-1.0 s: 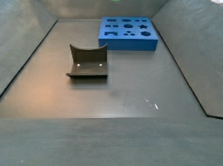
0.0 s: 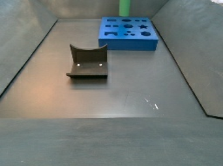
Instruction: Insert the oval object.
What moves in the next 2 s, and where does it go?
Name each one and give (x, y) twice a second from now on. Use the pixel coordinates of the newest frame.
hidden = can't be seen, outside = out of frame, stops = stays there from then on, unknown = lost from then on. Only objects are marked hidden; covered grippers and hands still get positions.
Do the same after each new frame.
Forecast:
green oval peg: (124, 8) (127, 9) (128, 10) (127, 11) (127, 12)

